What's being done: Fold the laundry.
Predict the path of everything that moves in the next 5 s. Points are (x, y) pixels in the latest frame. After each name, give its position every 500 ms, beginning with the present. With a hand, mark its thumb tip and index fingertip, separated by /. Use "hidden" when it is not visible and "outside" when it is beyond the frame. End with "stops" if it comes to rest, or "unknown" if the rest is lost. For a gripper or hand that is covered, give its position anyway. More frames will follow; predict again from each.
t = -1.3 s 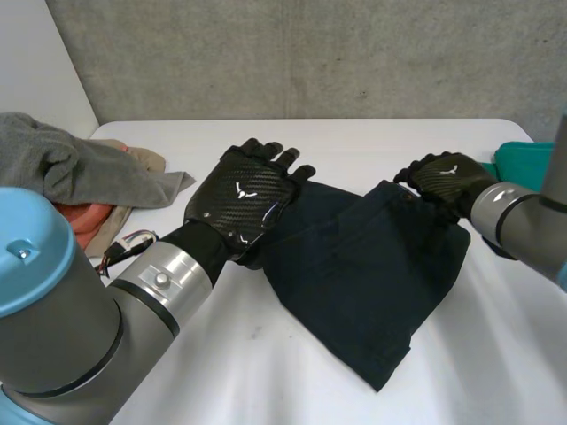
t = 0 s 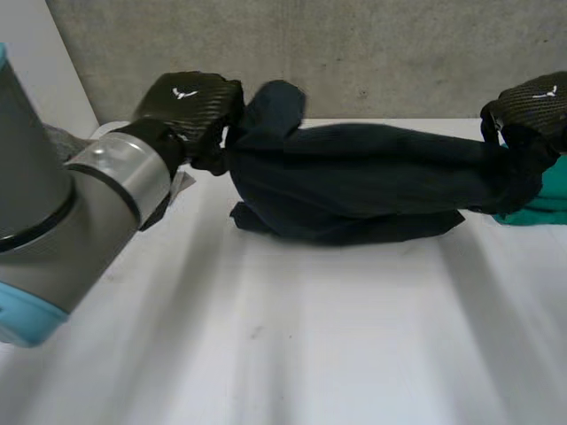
dark navy shorts: (369, 175) (328, 166) (287, 156) (292, 194) (295, 217) (294, 218) (301, 242) (315, 277) (320, 274) (325, 266) (326, 263)
left robot hand: (224, 165)/(239, 137) (210, 173)/(221, 148) (197, 182)/(204, 159) (192, 242)/(207, 217) (188, 283)/(208, 256) (187, 293)/(207, 268) (184, 318)/(206, 296) (202, 296)/(233, 259) (251, 217)/(286, 173) (267, 216)/(293, 188) (249, 219)/(268, 191)
right robot hand: (502, 162)/(488, 141) (443, 161)/(431, 137) (384, 159)/(373, 134) (389, 229)/(376, 205) (392, 271)/(377, 248) (392, 270)/(377, 247) (404, 307)/(382, 284) (422, 351)/(389, 327) (421, 330)/(391, 301) (425, 323)/(397, 293) (425, 320)/(396, 289)

